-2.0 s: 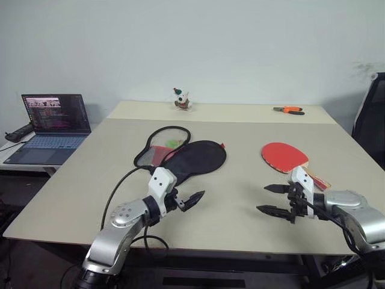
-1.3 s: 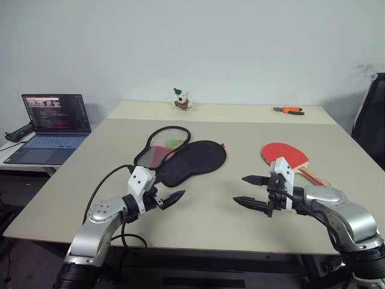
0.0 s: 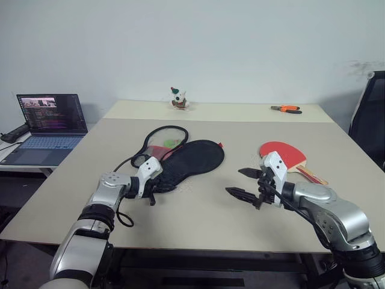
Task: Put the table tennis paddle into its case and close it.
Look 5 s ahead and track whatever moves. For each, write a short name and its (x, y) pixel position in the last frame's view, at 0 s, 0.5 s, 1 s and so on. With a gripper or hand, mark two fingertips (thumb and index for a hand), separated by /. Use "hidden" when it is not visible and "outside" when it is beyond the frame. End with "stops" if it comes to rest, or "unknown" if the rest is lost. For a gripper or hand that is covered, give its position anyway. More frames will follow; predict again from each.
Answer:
black and red paddle case: (177, 154) (177, 154) (177, 154) (177, 155) (175, 155) (184, 155) (195, 156) (206, 158) (205, 158) (202, 158) (203, 161)
green zipper pull charm: (171, 144) (171, 144) (171, 144) (170, 145) (169, 145) (173, 145) (178, 145) (184, 146) stops
left gripper: (168, 179)/(176, 187) (189, 185)/(194, 187) (177, 178)/(186, 187) (169, 177)/(182, 190) (171, 179)/(177, 185) (182, 178)/(185, 182) (185, 176)/(190, 182) (187, 173)/(196, 181) (158, 170)/(167, 179) (159, 170)/(169, 179) (164, 172)/(173, 181)
right gripper: (238, 171)/(225, 188) (244, 169)/(232, 186) (247, 171)/(234, 188) (247, 171)/(234, 189) (249, 170)/(236, 187) (250, 169)/(235, 184) (245, 169)/(229, 181) (240, 169)/(223, 178) (229, 168)/(215, 185) (215, 170)/(205, 182) (219, 178)/(216, 183)

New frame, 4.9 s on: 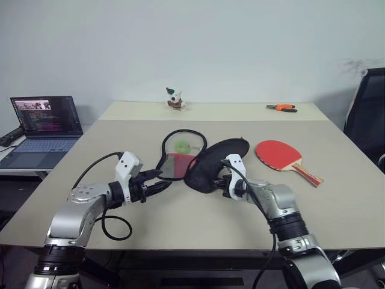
red table tennis paddle: (283, 159) (284, 159) (285, 159) (284, 158) (283, 158) (283, 158) (286, 157) (264, 138) (240, 145) (233, 155) (233, 157)
black and red paddle case: (202, 160) (206, 164) (210, 168) stops
white handheld controller: hidden hidden hidden hidden hidden (28, 201) (2, 207) hidden hidden hidden hidden
left gripper: (163, 172)/(172, 181) (166, 172)/(175, 182) (169, 172)/(179, 183) (176, 169)/(185, 180) (195, 162)/(202, 175) (196, 163)/(202, 176) (194, 164)/(200, 178) (187, 164)/(194, 178) (182, 162)/(189, 176) (180, 162)/(187, 175) (171, 160)/(179, 172)
right gripper: (215, 179)/(212, 183) (235, 173)/(229, 180) (256, 167)/(246, 178) (276, 160)/(263, 172) (303, 158)/(287, 169) (303, 163)/(288, 172) (300, 168)/(295, 172) (275, 155)/(269, 157) (247, 162)/(242, 164) (239, 172)/(234, 174) (239, 175)/(233, 177)
hand on the left: outside outside outside outside outside (37, 182)/(46, 213) (1, 192)/(13, 225) outside outside outside outside

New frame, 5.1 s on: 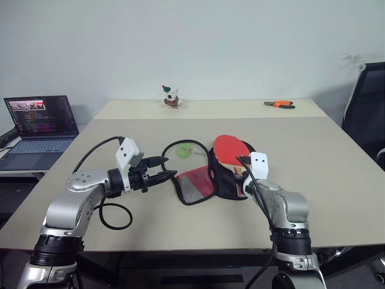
red table tennis paddle: (233, 158) (232, 163) (234, 163) (234, 163) (238, 163) (238, 163) (238, 163) (237, 163) (233, 162) (227, 162) (213, 173)
black and red paddle case: (210, 170) (210, 170) (212, 170) (212, 170) (219, 169) (233, 165) (235, 166) (237, 167) (233, 167) (228, 167) (213, 178)
green zipper pull charm: (185, 150) (185, 150) (186, 150) (186, 150) (190, 149) (190, 149) (190, 149) (189, 149) (186, 150) (181, 151) (178, 154)
left gripper: (169, 159)/(177, 172) (168, 161)/(176, 174) (152, 172)/(154, 174) (168, 174)/(169, 176) (185, 169)/(187, 171) (207, 147)/(209, 150) (195, 151)/(196, 154) (182, 156)/(183, 158) (182, 157)/(183, 159) (175, 163)/(177, 166) (172, 178)/(173, 181)
right gripper: (239, 176)/(233, 178) (239, 165)/(222, 171) (236, 158)/(223, 174) (238, 159)/(225, 175) (246, 158)/(233, 175) (263, 155)/(249, 170) (264, 160)/(249, 171) (265, 164)/(250, 173) (252, 170)/(242, 174) (239, 174)/(236, 176) (224, 184)/(221, 187)

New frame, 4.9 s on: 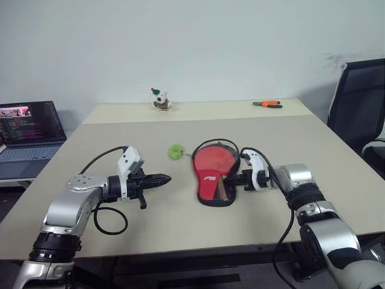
red table tennis paddle: (215, 167) (208, 186) (210, 195) (212, 195) (213, 195) (216, 195) stops
black and red paddle case: (216, 172) (208, 192) (210, 201) (211, 202) (212, 202) (215, 202) (214, 202) (214, 202) (214, 202) (214, 203) (216, 204)
green zipper pull charm: (176, 152) (182, 160) (184, 164) (185, 164) (186, 164) (189, 163) (188, 163) (189, 163) (189, 163) (195, 157) hidden
left gripper: (170, 176)/(171, 179) (175, 183)/(176, 186) (176, 185)/(177, 187) (175, 186)/(176, 188) (172, 174)/(175, 178) (162, 156)/(178, 166) (175, 160)/(189, 172) (184, 164)/(190, 170) (184, 165)/(187, 168) (190, 158)/(192, 161) (204, 159)/(206, 161)
right gripper: (226, 178)/(223, 181) (219, 200)/(217, 202) (224, 209)/(221, 212) (237, 209)/(230, 219) (225, 184)/(215, 199) (221, 185)/(206, 198) (219, 185)/(203, 198) (220, 185)/(204, 198) (221, 189)/(205, 202) (222, 197)/(207, 210) (223, 207)/(208, 221)

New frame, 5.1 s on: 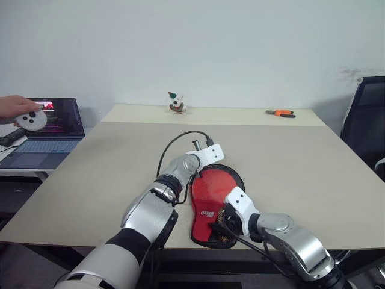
red table tennis paddle: (217, 197) (217, 199) (218, 200) (218, 200) (213, 200) (206, 200) (209, 199) (213, 198) stops
black and red paddle case: (217, 205) (217, 206) (218, 207) (218, 208) (213, 208) (206, 207) (208, 207) (211, 206) stops
green zipper pull charm: hidden hidden (242, 158) (245, 160) hidden (236, 169) (239, 168) (242, 167) (244, 166) (244, 164) (244, 162)
white handheld controller: (30, 119) (42, 126) (53, 133) (42, 142) (28, 141) hidden hidden hidden hidden hidden hidden
left gripper: (208, 160)/(211, 163) (221, 160)/(224, 162) (234, 160)/(237, 162) (241, 159)/(244, 162) (233, 150)/(238, 155) (197, 130)/(210, 138) (202, 150)/(210, 161) (209, 174)/(215, 185) (213, 178)/(219, 190) (216, 179)/(221, 190) (218, 179)/(224, 191)
right gripper: (223, 210)/(208, 224) (223, 212)/(208, 226) (224, 214)/(209, 228) (223, 214)/(207, 228) (218, 213)/(203, 227) (211, 210)/(196, 224) (227, 191)/(212, 206) (247, 169)/(234, 184) (252, 165)/(242, 177) (249, 164)/(242, 172) (246, 163)/(243, 168)
hand on the left: (39, 109)/(43, 105) (48, 119)/(56, 117) (58, 129)/(69, 129) (48, 136)/(68, 137) (34, 132)/(60, 133) outside outside outside outside outside outside

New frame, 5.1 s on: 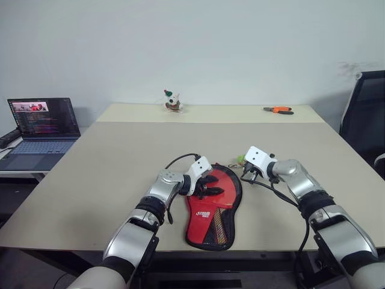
red table tennis paddle: (215, 198) (215, 198) (214, 198) (212, 198) (209, 198) (211, 197) (214, 198) (215, 198) (218, 199) (224, 200) (227, 202)
black and red paddle case: (213, 206) (213, 206) (212, 206) (210, 206) (208, 205) (210, 205) (212, 206) (214, 206) (216, 207) (221, 208) (224, 210)
green zipper pull charm: (244, 161) (242, 167) (241, 167) (239, 166) (235, 165) (236, 164) (250, 176) (260, 198) (257, 224) (265, 247) (259, 279)
left gripper: (219, 179)/(224, 191) (221, 181)/(227, 192) (223, 182)/(228, 193) (221, 181)/(227, 193) (218, 181)/(224, 193) (220, 181)/(226, 193) (223, 182)/(229, 193) (224, 182)/(230, 193) (226, 182)/(232, 193) (232, 180)/(238, 192) (235, 179)/(242, 191)
right gripper: (245, 163)/(243, 167) (264, 177)/(261, 182) (250, 163)/(245, 174) (243, 162)/(237, 173) (238, 164)/(235, 167) (241, 164)/(238, 167) (259, 178)/(256, 180) (269, 199)/(267, 202) (265, 225)/(263, 231) (272, 248)/(270, 254) (273, 284)/(271, 288)

